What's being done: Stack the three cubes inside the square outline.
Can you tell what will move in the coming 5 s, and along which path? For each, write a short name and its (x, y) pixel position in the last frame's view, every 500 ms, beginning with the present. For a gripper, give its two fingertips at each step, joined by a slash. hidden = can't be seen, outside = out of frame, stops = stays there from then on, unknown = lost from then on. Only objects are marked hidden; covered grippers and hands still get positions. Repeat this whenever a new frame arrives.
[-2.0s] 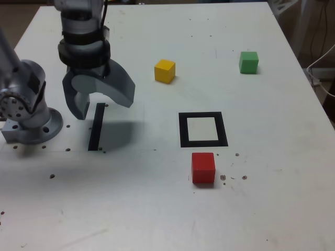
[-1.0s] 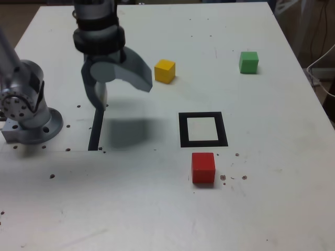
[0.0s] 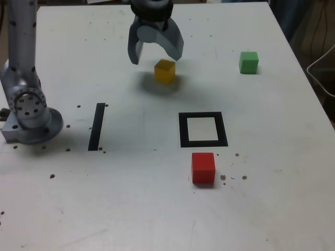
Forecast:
red cube: (203, 168) (203, 168) (203, 168) (203, 168) (203, 168) (203, 168) (203, 163) (203, 156) (201, 143) (197, 126) (199, 121)
gripper: (177, 69)/(140, 59) (174, 63)/(133, 55) (190, 94)/(142, 89) (218, 123)/(167, 126) (227, 158)/(181, 158) (216, 173)/(185, 172) (208, 172)/(192, 171) (210, 178)/(200, 177) (199, 143)/(190, 142) (196, 128)/(188, 127) (200, 124)/(190, 123)

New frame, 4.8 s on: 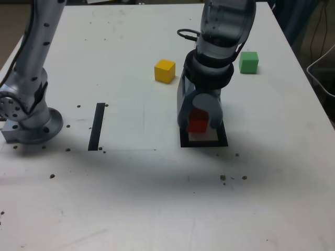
gripper: (197, 123)/(189, 122) (219, 130)/(191, 126) (236, 120)/(191, 116) (221, 97)/(175, 92) (205, 72)/(162, 63) (191, 63)/(155, 52) (186, 70)/(154, 58) (182, 73)/(152, 61) (176, 81)/(152, 71) (169, 77)/(155, 71) (168, 73)/(157, 69)

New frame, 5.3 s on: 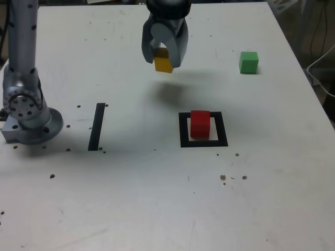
yellow cube: (164, 60) (172, 60) (180, 77) (187, 87) (194, 96) (201, 106) (201, 108) stops
gripper: (171, 65)/(159, 61) (179, 64)/(166, 61) (187, 81)/(173, 78) (197, 102)/(183, 99) (202, 105)/(188, 101) (211, 111)/(193, 107) (216, 116)/(190, 110) (235, 109)/(188, 99) (233, 87)/(185, 81) (250, 64)/(204, 59) (266, 60)/(226, 58)

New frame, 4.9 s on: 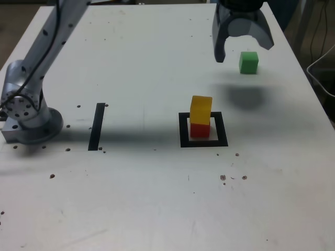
green cube: (249, 63) (249, 63) (249, 63) (249, 63) (249, 63) (243, 52) (223, 37) (210, 58) (190, 76) (193, 89) (200, 90)
gripper: (264, 58)/(223, 56) (270, 63)/(234, 62) (266, 66)/(235, 64) (260, 67)/(239, 66) (256, 68)/(243, 67) (246, 57)/(238, 57) (228, 42)/(219, 42) (215, 63)/(205, 62) (194, 83)/(184, 81) (199, 95)/(188, 94) (208, 93)/(197, 92)

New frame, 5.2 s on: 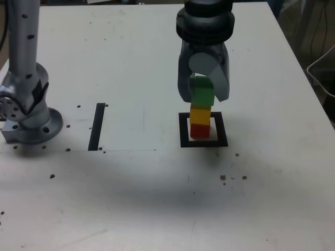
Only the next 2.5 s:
gripper: (208, 97)/(197, 96) (211, 99)/(194, 97) (240, 103)/(191, 96) (238, 98)/(188, 92) (233, 84)/(180, 80) (176, 78)/(128, 73)

